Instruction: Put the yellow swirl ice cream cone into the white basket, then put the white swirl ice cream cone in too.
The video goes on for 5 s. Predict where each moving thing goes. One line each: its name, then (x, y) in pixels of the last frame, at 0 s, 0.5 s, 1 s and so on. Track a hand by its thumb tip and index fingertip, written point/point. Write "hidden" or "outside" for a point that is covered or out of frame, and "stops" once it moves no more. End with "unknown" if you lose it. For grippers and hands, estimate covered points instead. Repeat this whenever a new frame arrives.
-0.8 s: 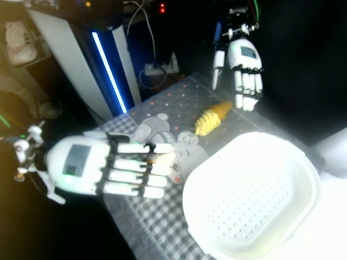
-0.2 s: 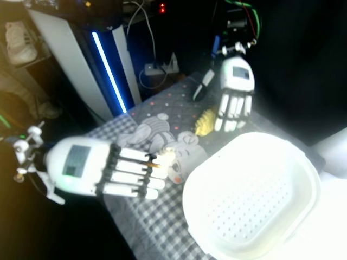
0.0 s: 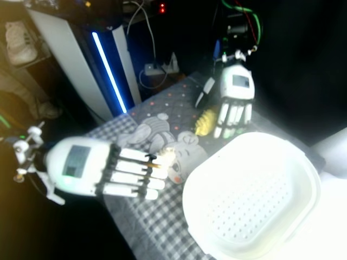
yellow swirl ice cream cone: (213, 118) (212, 118) (214, 113) (240, 135) (259, 156) (254, 167) stops
white swirl ice cream cone: (156, 169) (156, 169) (156, 169) (156, 169) (156, 169) (156, 169) (156, 169) (156, 170) (155, 170) (167, 168) (188, 177)
left robot hand: (156, 157)/(167, 161) (156, 158)/(167, 162) (156, 159)/(167, 164) (158, 160)/(168, 164) (160, 159)/(169, 164) (160, 154)/(173, 158) (158, 148)/(177, 153) (152, 157)/(175, 164) (147, 161)/(174, 169) (158, 156)/(192, 167) (182, 153)/(224, 165)
right robot hand: (197, 107)/(216, 136) (199, 112)/(214, 134) (202, 109)/(217, 131) (224, 130)/(253, 153) (239, 143)/(279, 169) (223, 120)/(263, 149) (201, 87)/(228, 104) (203, 84)/(234, 99) (204, 84)/(237, 99) (205, 85)/(235, 100) (205, 85)/(234, 98)

